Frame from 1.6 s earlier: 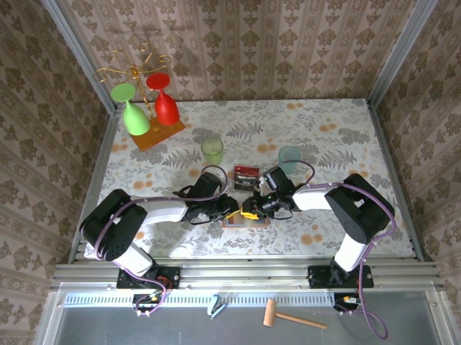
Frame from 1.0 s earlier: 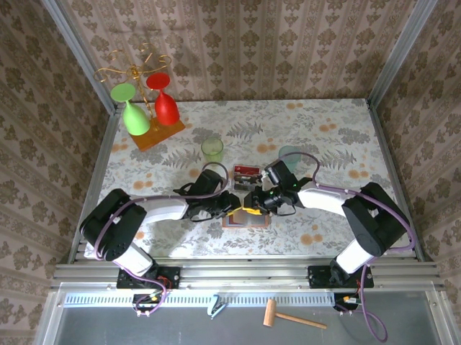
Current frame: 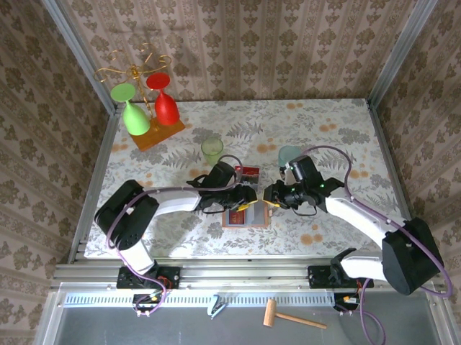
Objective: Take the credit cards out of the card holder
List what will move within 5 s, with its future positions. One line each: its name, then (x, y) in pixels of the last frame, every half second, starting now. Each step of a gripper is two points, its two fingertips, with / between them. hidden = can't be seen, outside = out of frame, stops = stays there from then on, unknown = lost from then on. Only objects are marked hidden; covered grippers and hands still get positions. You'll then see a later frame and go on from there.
robot's left gripper: (249, 204)/(257, 200) (253, 205)/(261, 201) (251, 206)/(259, 201) (243, 206)/(250, 201) (233, 209)/(240, 204) (231, 213)/(235, 210) stops
robot's right gripper: (263, 198)/(268, 200) (270, 201)/(274, 203) (269, 201)/(273, 203) (260, 205)/(264, 208) (247, 207)/(251, 210) (241, 209)/(246, 211) (240, 211)/(244, 213) (239, 211)/(243, 212) (238, 210)/(243, 212) (240, 210)/(246, 212) (240, 207)/(246, 209)

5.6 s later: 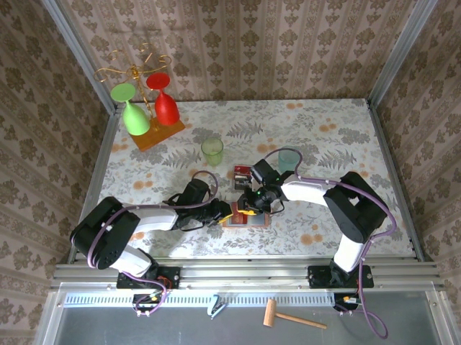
red credit card: (239, 213) (240, 213) (241, 213) (241, 213) (241, 213) (241, 213) (241, 213) (241, 213) (244, 212) (250, 212) (251, 211)
robot's right gripper: (239, 210)/(244, 212) (241, 211)/(246, 212) (241, 210)/(246, 211) (245, 212)/(250, 213) (247, 212)/(252, 213) (246, 210)/(250, 212) (246, 210)/(249, 212) (246, 210)/(248, 211) (249, 209)/(250, 209) (256, 208)/(257, 209) (258, 207)/(259, 208)

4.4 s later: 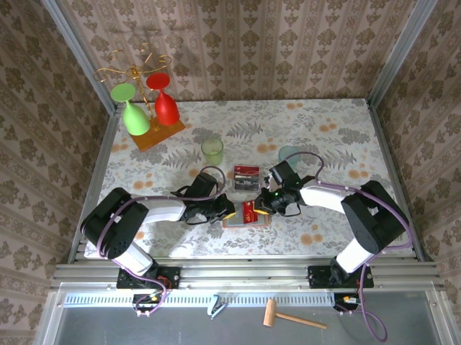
red credit card: (250, 212) (251, 211) (252, 211) (251, 210) (251, 205) (252, 200) (255, 191) (259, 181) (255, 173) (250, 166) (248, 168)
robot's left gripper: (234, 212)/(235, 212) (234, 212)/(236, 211) (235, 212)/(236, 211) (235, 212)/(236, 211) (234, 213)/(235, 212) (231, 213)/(233, 212) (228, 210)/(231, 208) (224, 210)/(226, 208) (217, 210)/(219, 208) stops
robot's right gripper: (255, 209)/(256, 209) (257, 207)/(259, 208) (254, 209)/(256, 209) (253, 208)/(255, 209) (254, 208)/(255, 209) (254, 202)/(255, 202) (262, 191)/(262, 191) (266, 183)/(266, 183) (257, 166)/(257, 166) (253, 162)/(253, 162) (250, 164)/(250, 164)

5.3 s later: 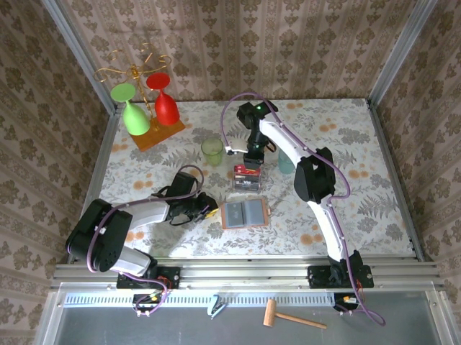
robot's left gripper: (215, 210)/(218, 208) (216, 207)/(219, 205) (219, 205)/(221, 203) (223, 202)/(225, 200) (225, 204)/(228, 202) (225, 216)/(226, 215) (223, 214)/(224, 213) (222, 215)/(223, 215) stops
robot's right gripper: (250, 169)/(250, 166) (250, 165)/(251, 161) (245, 178)/(247, 174) (239, 188)/(242, 186) (237, 203)/(239, 202) (235, 208)/(238, 208) (234, 213)/(238, 213) stops

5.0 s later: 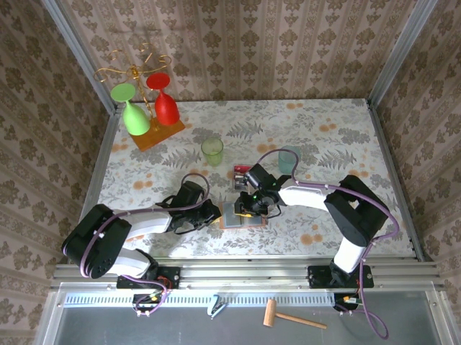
robot's left gripper: (220, 216)/(221, 215) (220, 216)/(221, 215) (219, 216)/(221, 215) (219, 214)/(221, 213) (225, 214)/(230, 210) (227, 213)/(232, 210) (231, 211)/(234, 209) (233, 209)/(236, 207) (240, 202)/(245, 198) (247, 204)/(253, 200) (251, 206)/(259, 201)
robot's right gripper: (237, 212)/(241, 213) (231, 210)/(236, 212) (236, 213)/(240, 214) (238, 212)/(242, 213) (238, 211)/(242, 213) (238, 211)/(242, 213) (239, 210)/(242, 212) (241, 204)/(245, 206) (250, 201)/(255, 203) (255, 199)/(260, 201) (259, 200)/(264, 203)

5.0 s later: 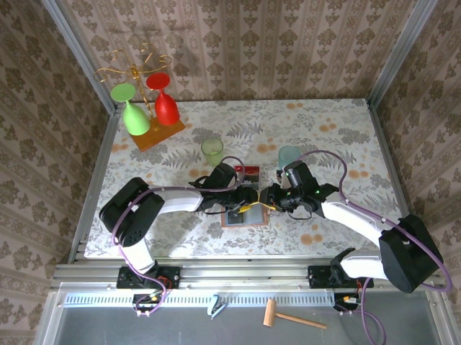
robot's left gripper: (251, 206)/(259, 201) (251, 206)/(259, 201) (252, 206)/(260, 200) (245, 202)/(253, 196) (234, 208)/(241, 203) (233, 209)/(236, 206) (231, 211)/(235, 209) stops
robot's right gripper: (259, 200)/(264, 203) (259, 200)/(264, 203) (259, 200)/(264, 203) (254, 203)/(259, 206) (245, 206)/(249, 208) (244, 209)/(247, 210) (242, 210)/(244, 211) stops

